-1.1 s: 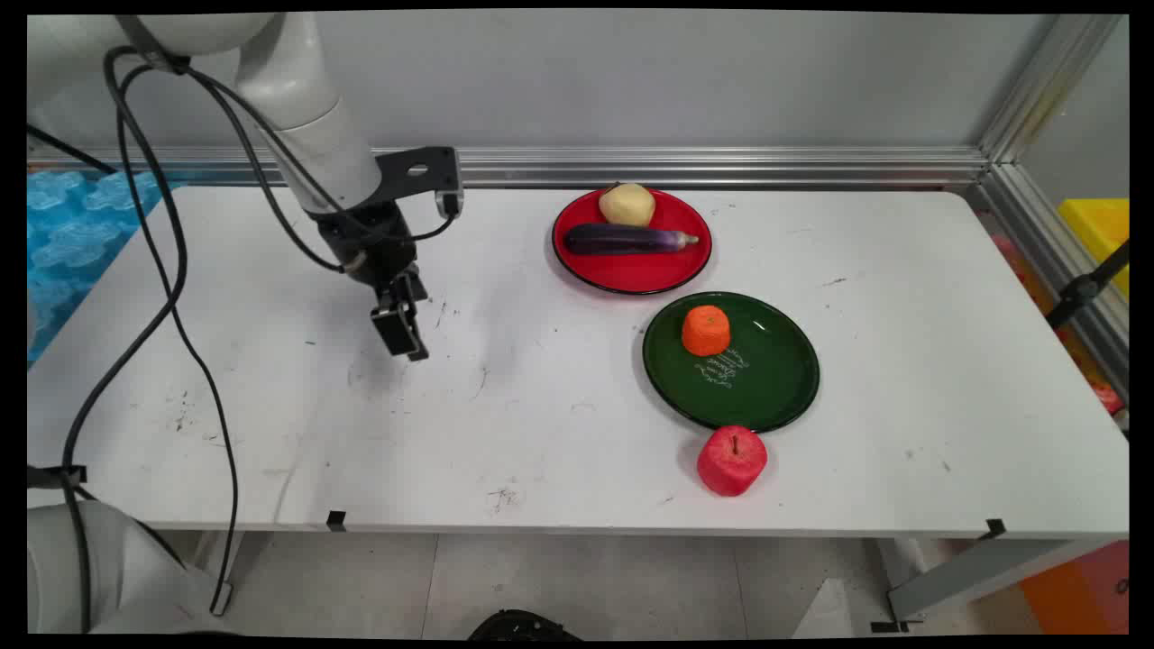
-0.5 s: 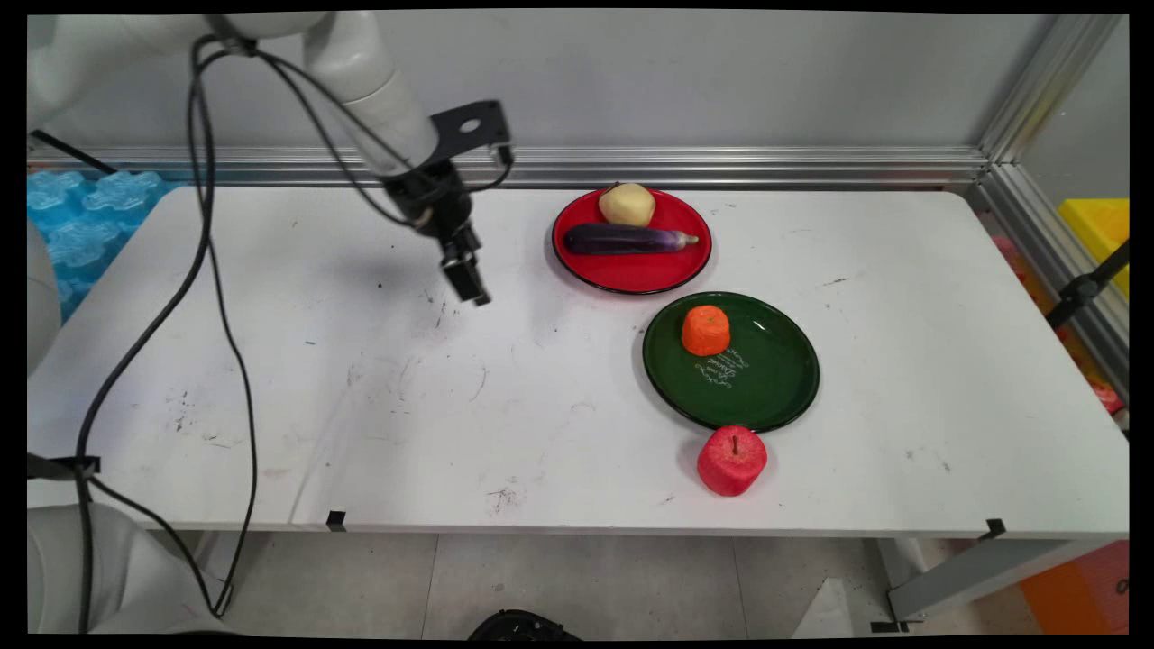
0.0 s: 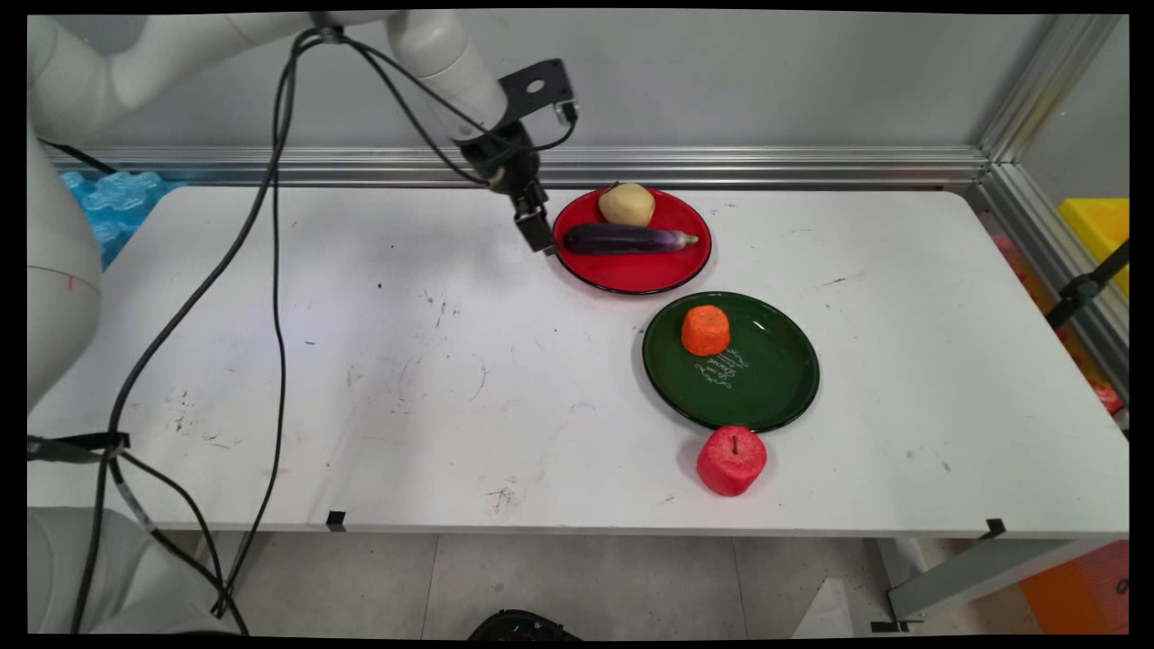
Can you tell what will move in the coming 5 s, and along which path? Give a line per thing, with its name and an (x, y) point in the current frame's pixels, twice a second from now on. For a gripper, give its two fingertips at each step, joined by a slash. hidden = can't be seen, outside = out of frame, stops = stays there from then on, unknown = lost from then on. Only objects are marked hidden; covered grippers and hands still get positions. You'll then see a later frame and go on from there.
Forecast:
purple eggplant: (627, 240) (627, 240) (627, 240) (627, 240) (629, 239) (633, 238) (637, 237) (666, 238) (708, 258) (742, 303) (757, 337)
robot gripper: (550, 252)/(543, 204) (574, 242)/(570, 194) (581, 249)/(579, 205) (585, 254)/(582, 218) (589, 255)/(585, 227) (591, 254)/(587, 228) (592, 253)/(589, 229) (617, 255)/(613, 232) (653, 277)/(649, 253) (682, 323)/(679, 300) (694, 359)/(692, 334)

